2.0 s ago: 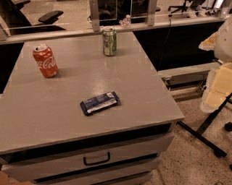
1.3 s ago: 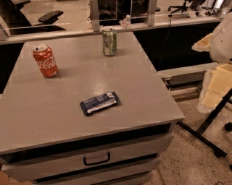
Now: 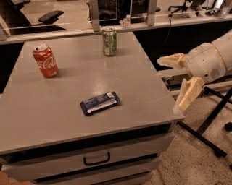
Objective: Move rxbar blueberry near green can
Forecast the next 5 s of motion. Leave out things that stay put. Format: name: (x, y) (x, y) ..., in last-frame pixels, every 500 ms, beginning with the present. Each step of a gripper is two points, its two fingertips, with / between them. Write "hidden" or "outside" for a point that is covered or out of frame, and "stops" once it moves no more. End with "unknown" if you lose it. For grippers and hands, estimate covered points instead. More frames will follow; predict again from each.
dark blue RXBAR snack bar: (100, 103) (100, 103) (100, 103) (100, 103) (100, 103) (100, 103) (99, 103) (94, 101) (93, 102) (90, 106) (89, 107)
robot gripper: (158, 61)/(176, 112) (142, 68)/(159, 117) (128, 73)/(143, 120) (116, 76)/(127, 122) (109, 78)/(118, 121) (108, 79)/(109, 112) (106, 81)/(104, 106) (104, 83)/(104, 97) (103, 85)/(104, 95) (102, 91)/(103, 96) (103, 93)/(103, 96)

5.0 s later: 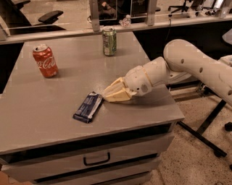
dark blue RXBAR snack bar: (89, 107) (97, 100) (109, 95) (118, 87) (119, 71) (122, 58) (123, 51) (121, 51) (120, 52) (120, 57) (119, 59)
green soda can: (109, 41) (109, 41) (109, 41) (109, 41) (109, 41) (109, 41) (109, 41) (109, 41) (109, 41) (104, 36) (102, 35)
robot gripper: (103, 93)/(103, 96) (108, 85)/(109, 88) (116, 80)/(117, 83) (122, 72)/(123, 76) (122, 57)/(123, 60) (123, 42)/(124, 45) (125, 38)/(125, 40) (123, 38)/(123, 40) (122, 38)/(123, 40) (130, 26)/(119, 54) (146, 15)/(125, 59)

